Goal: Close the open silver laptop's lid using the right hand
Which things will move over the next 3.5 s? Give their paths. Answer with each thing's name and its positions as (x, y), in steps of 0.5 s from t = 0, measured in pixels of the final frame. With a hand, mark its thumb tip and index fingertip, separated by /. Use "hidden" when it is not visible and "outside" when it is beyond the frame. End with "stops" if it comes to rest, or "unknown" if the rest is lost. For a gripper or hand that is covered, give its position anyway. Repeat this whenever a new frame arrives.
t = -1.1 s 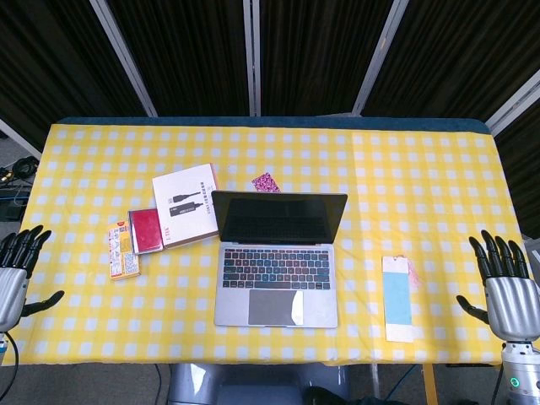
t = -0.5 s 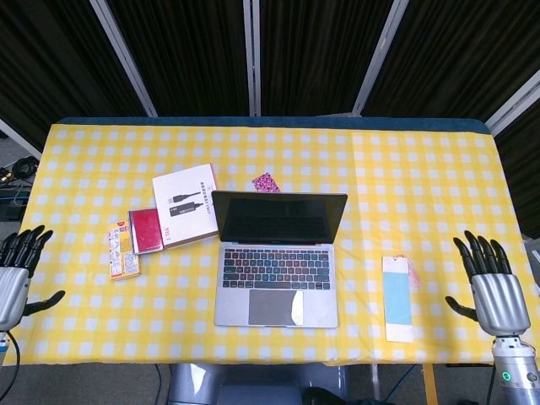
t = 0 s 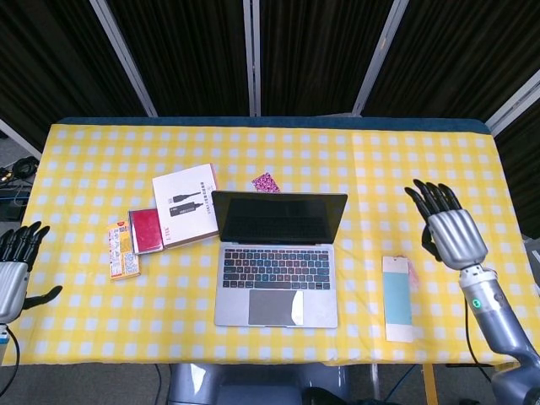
silver laptop: (278, 258) (278, 258) (278, 258) (273, 277) (273, 286) stops
right robot hand: (424, 242)/(406, 188) (354, 205)/(332, 161) (322, 208)/(299, 173) (308, 245)/(278, 210) (314, 287)/(278, 257) (325, 320)/(294, 300) (329, 315)/(294, 292) (370, 300)/(346, 257)

